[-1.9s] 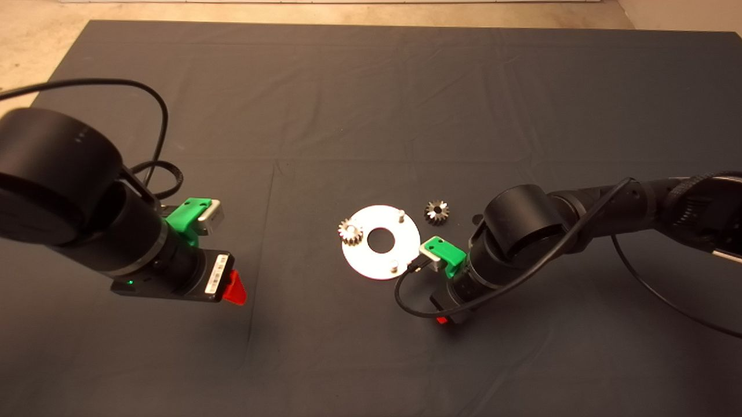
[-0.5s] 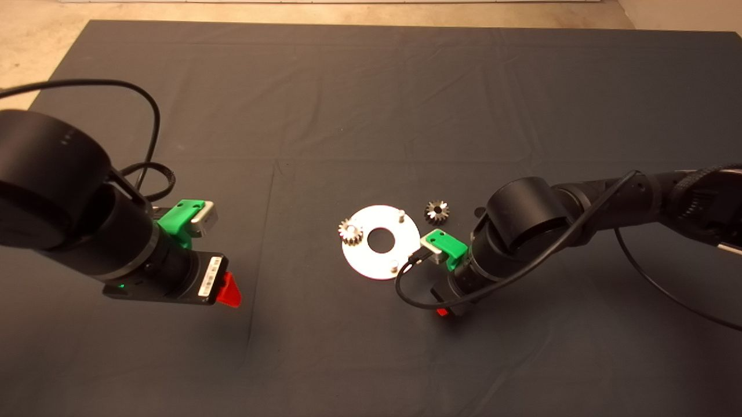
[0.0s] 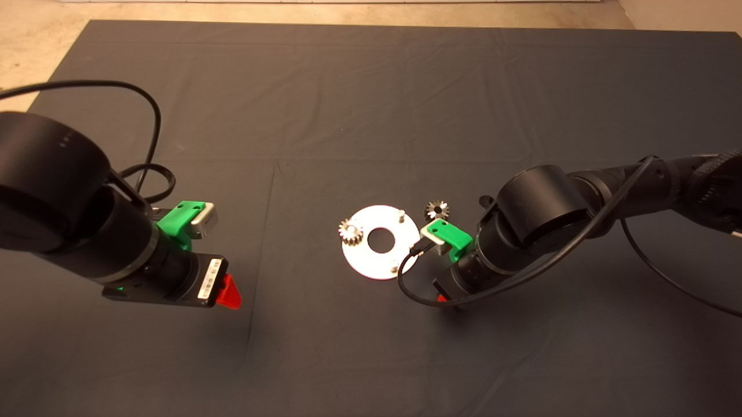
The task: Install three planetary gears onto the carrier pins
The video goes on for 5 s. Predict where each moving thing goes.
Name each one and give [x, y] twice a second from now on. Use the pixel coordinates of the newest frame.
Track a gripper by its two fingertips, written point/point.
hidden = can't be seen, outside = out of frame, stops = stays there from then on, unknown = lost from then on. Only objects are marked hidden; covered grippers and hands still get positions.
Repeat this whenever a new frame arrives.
robot's right gripper: [442, 298]/[457, 286] [447, 287]/[462, 277] [442, 281]/[458, 271] [422, 274]/[438, 265] [413, 263]/[429, 254] [404, 263]/[421, 253] [398, 260]/[415, 251] [389, 259]/[406, 250] stops

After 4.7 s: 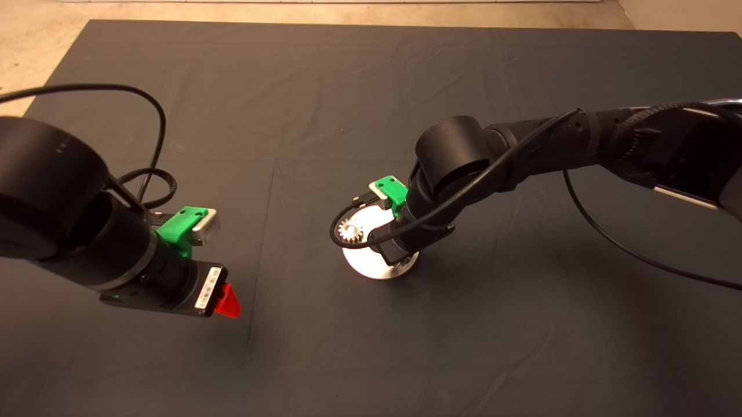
robot's right gripper: [389, 256]/[406, 247] [383, 258]/[401, 249] [383, 258]/[400, 249] [383, 261]/[400, 252] [383, 261]/[400, 252] [383, 261]/[400, 252] [385, 262]/[402, 254] [390, 260]/[407, 252] [390, 260]/[407, 252] [387, 263]/[404, 255] [384, 271]/[401, 263]

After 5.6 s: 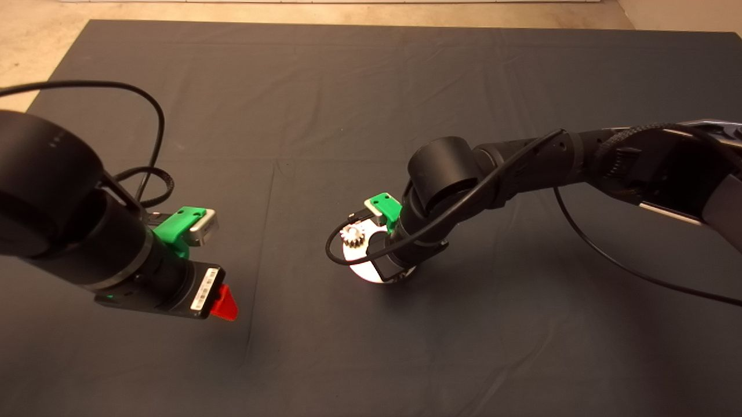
robot's right gripper: [384, 272]/[401, 264] [385, 272]/[402, 263] [384, 272]/[403, 263] [384, 273]/[407, 262] [383, 260]/[411, 246] [387, 244]/[422, 230] [399, 237]/[439, 225] [413, 227]/[459, 218] [419, 219]/[465, 211] [424, 211]/[469, 203] [427, 208]/[471, 201]

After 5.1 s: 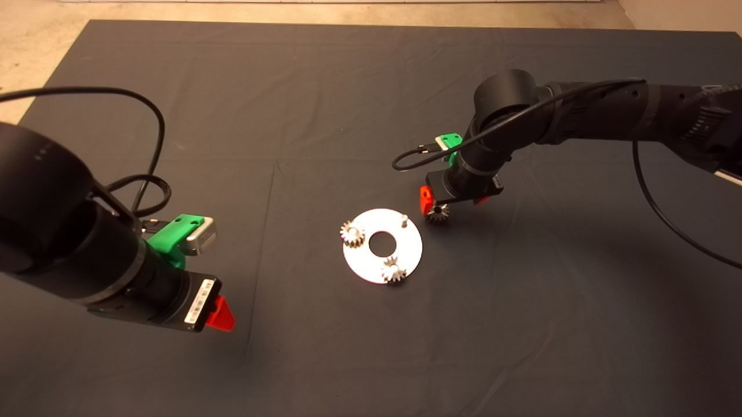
robot's right gripper: [427, 209]/[471, 202] [426, 219]/[470, 212] [426, 220]/[470, 214] [428, 217]/[471, 212] [427, 215]/[465, 210] [425, 213]/[458, 209] [425, 213]/[453, 209] [425, 213]/[448, 210] stops

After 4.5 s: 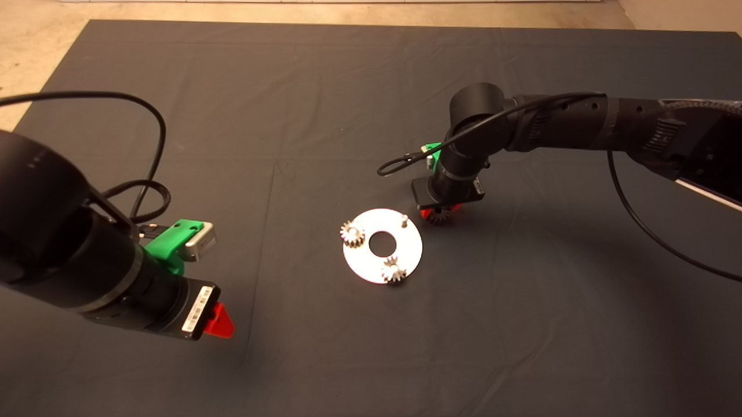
small silver gear: [439, 212] [439, 212] [439, 212] [436, 207] [431, 204] [425, 202] [409, 208] [404, 209] stops
robot's right gripper: [426, 213]/[445, 210] [427, 213]/[445, 210] [427, 213]/[445, 210] [424, 206]/[442, 203] [422, 200]/[440, 197] [419, 199]/[437, 195] [402, 205]/[420, 201] [396, 208]/[414, 203] stops

